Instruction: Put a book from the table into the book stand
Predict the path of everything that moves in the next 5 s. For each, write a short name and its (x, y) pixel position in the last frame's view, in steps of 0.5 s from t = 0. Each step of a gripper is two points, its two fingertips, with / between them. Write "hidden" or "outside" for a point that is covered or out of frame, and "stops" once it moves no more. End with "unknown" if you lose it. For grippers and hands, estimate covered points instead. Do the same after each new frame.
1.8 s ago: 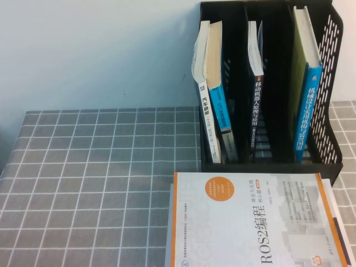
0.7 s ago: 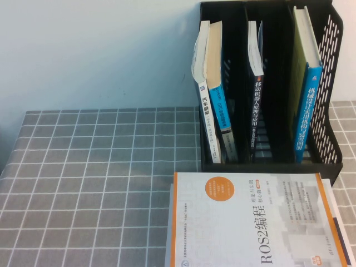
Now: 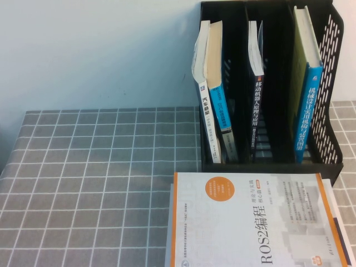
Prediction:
white and orange ROS2 book: (254, 227) (254, 227) (254, 227) (251, 227) (228, 226) (214, 225) (214, 225) (215, 225) (215, 224) (202, 205) (232, 113)
left gripper: outside outside (116, 207)/(115, 214) (134, 204)/(124, 221) (136, 201)/(119, 225) (138, 199)/(127, 222) (147, 202)/(137, 224) (151, 210)/(140, 226) (154, 218)/(145, 225) (149, 195)/(142, 202) (181, 103)/(171, 113)
right gripper: outside outside outside (328, 217)/(330, 224) (307, 216)/(309, 223) (293, 214)/(295, 222) (293, 214)/(295, 222) (293, 214)/(295, 222) (293, 214)/(295, 221) (307, 193)/(310, 202) (344, 120)/(345, 129)

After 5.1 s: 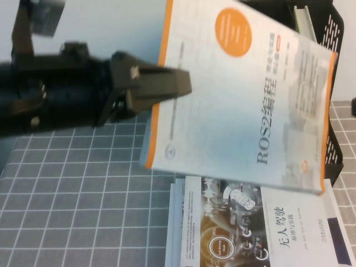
white and orange ROS2 book: (240, 92) (234, 66) (241, 58) (248, 68) (252, 81) (257, 86) (260, 86) (264, 85) stops
left gripper: (189, 82)/(179, 92) (198, 23)/(188, 31) (218, 3)/(207, 11) (246, 18)/(227, 29) (273, 41)/(244, 54) (279, 35)/(247, 50) (271, 18)/(238, 37) outside outside (170, 65)/(159, 100) (160, 78)/(155, 116)
right gripper: (352, 103)/(353, 112) outside outside outside outside (321, 169)/(323, 177) (278, 159)/(280, 168) (245, 130)/(247, 138) (239, 140)/(241, 148) (236, 167)/(238, 174) outside

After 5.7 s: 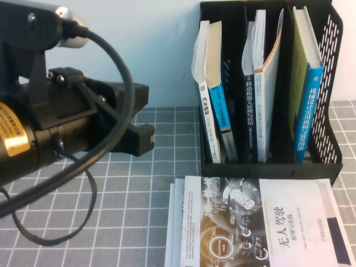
left gripper: (146, 96)/(150, 139) (112, 98)/(107, 165) (78, 100)/(64, 190) (89, 139)/(72, 212) (86, 136)/(71, 210) (37, 161)/(33, 250) outside outside outside outside outside

